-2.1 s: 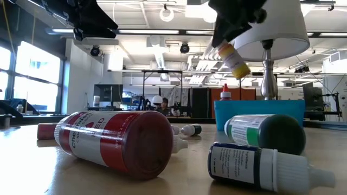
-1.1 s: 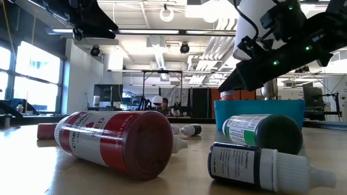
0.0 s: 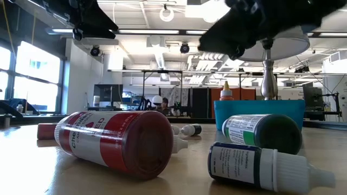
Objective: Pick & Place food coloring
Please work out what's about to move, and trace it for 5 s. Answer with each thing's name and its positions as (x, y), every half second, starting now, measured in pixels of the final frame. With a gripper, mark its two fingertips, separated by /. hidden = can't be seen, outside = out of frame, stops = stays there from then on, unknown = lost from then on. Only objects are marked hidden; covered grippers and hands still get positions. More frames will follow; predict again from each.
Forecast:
large green food coloring bottle: (260, 133) (260, 133) (260, 133) (260, 133) (272, 134) (291, 135) (310, 136) (263, 113) (224, 58) (226, 92) (225, 98)
robot's left gripper: (116, 35)/(119, 28) (116, 35)/(119, 28) (114, 40)/(116, 34) (113, 41)/(115, 35) (113, 41)/(115, 35) (113, 41)/(115, 35) (113, 41)/(115, 35) (114, 39)/(117, 33) stops
robot's right gripper: (199, 42)/(198, 48) (224, 77)/(231, 88) (225, 97)/(239, 107) (229, 107)/(245, 116) (230, 136)/(246, 143) (260, 139)/(277, 144) (275, 142)/(289, 145) (204, 102)/(213, 108) (214, 57)/(220, 58) (218, 83)/(222, 84) (212, 91)/(217, 92)

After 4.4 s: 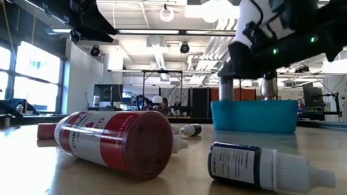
yellow food coloring bottle: hidden hidden hidden (232, 107) (232, 107) (228, 106) (220, 106) (218, 107) stops
large green food coloring bottle: (226, 91) (225, 97) (224, 103) (223, 107) (223, 107) (221, 106) (216, 107) stops
teal plastic bin: (254, 116) (254, 116) (253, 116) (253, 116) (253, 116) (249, 115) (244, 115) stops
robot's left gripper: (114, 39)/(117, 32) (114, 39)/(118, 33) (114, 39)/(118, 33) (114, 39)/(117, 32) (114, 39)/(117, 32) (114, 39)/(117, 32) (114, 39)/(117, 32) (114, 39)/(117, 32) (89, 77)/(97, 65) (97, 118)/(113, 103) (99, 131)/(116, 119)
robot's right gripper: (218, 76)/(223, 77) (213, 91)/(217, 91) (201, 58)/(207, 60) (231, 71)/(235, 72) (250, 109)/(250, 109) (235, 123)/(235, 123) (227, 118)/(227, 118) (219, 110)/(219, 110) (224, 68)/(224, 68) (230, 55)/(230, 55) (228, 52)/(228, 52)

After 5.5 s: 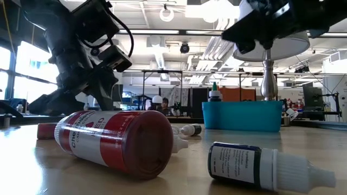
orange food coloring bottle: hidden (70, 125) (142, 94) (200, 60) (219, 78) (234, 94) (234, 98) (234, 103) (234, 106) stops
small red dropper bottle: (60, 131) (41, 129) (43, 126) (57, 123) hidden hidden hidden hidden hidden hidden hidden
robot's left gripper: (90, 132)/(110, 118) (96, 131)/(106, 125) (165, 72)/(168, 64) (219, 39)/(223, 35) (239, 72)/(247, 71) (233, 82)/(241, 82) (230, 87)/(238, 87) (230, 88)/(238, 88) (228, 89)/(239, 88) (230, 80)/(243, 80) (224, 31)/(236, 31)
robot's right gripper: (220, 38)/(220, 38) (218, 72)/(218, 72) (223, 40)/(223, 40) (257, 30)/(257, 30) (260, 35)/(260, 35) (261, 39)/(261, 39) (261, 38)/(261, 38) (261, 39)/(261, 39) (262, 39)/(262, 39) (262, 39)/(262, 39) (264, 43)/(264, 43)

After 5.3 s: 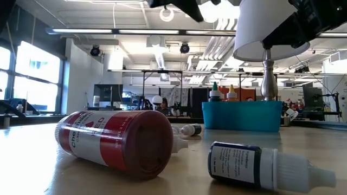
large red food coloring bottle: (113, 142) (113, 142) (113, 142) (100, 140) (88, 139) (81, 136) (80, 133) (77, 133) (75, 132) (89, 111) (165, 48)
robot's left gripper: (201, 23)/(217, 7) (102, 53)/(143, 44) (91, 83)/(136, 78) (73, 95)/(130, 91) (70, 145)/(128, 141) (81, 140)/(118, 138) (76, 139)/(114, 140) (75, 141)/(117, 144) (76, 136)/(115, 140) (86, 136)/(106, 137) (187, 19)/(200, 14)
robot's right gripper: (263, 43)/(263, 43) (263, 43)/(263, 43) (263, 43)/(263, 43) (263, 45)/(263, 45) (268, 51)/(268, 52) (271, 55)/(271, 55) (273, 55)/(273, 55) (273, 55)/(273, 55) (273, 55)/(273, 55) (273, 55)/(273, 55) (270, 55)/(270, 55)

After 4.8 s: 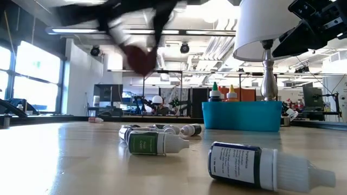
large red food coloring bottle: (133, 49) (213, 48) (223, 83) (238, 74) (247, 68) (241, 56) (238, 57) (239, 61) (240, 75) (241, 90) (241, 102)
robot's left gripper: (143, 71)/(160, 68) (208, 46)/(219, 44) (219, 75)/(228, 73) (236, 66)/(246, 65) (250, 58)/(261, 59) (249, 38)/(261, 41) (248, 39)/(259, 43) (247, 40)/(258, 44) (241, 41)/(254, 47) (224, 25)/(245, 34) outside
robot's right gripper: (273, 55)/(273, 55) (267, 56)/(267, 56) (269, 53)/(269, 53) (269, 53)/(269, 53) (269, 52)/(269, 52) (269, 43)/(267, 45) (261, 36)/(254, 44) (246, 41)/(241, 49) (244, 43)/(241, 47) (243, 63)/(244, 63) (241, 96)/(242, 95)

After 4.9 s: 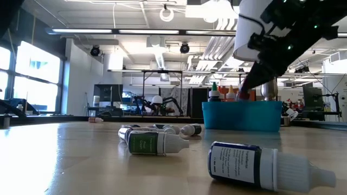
large red food coloring bottle: (242, 101) (237, 104) (235, 104) (239, 105) (244, 107) stops
robot's left gripper: outside outside outside outside outside outside outside outside outside (110, 46)/(122, 48) (111, 92)/(120, 93)
robot's right gripper: (242, 90)/(243, 90) (233, 100)/(234, 99) (231, 93)/(232, 92) (237, 97)/(237, 95) (237, 97)/(239, 95) (240, 97)/(242, 94) (240, 95)/(241, 91) (249, 60)/(249, 63) (254, 45)/(252, 52) (260, 36)/(254, 44) (254, 35)/(250, 43)

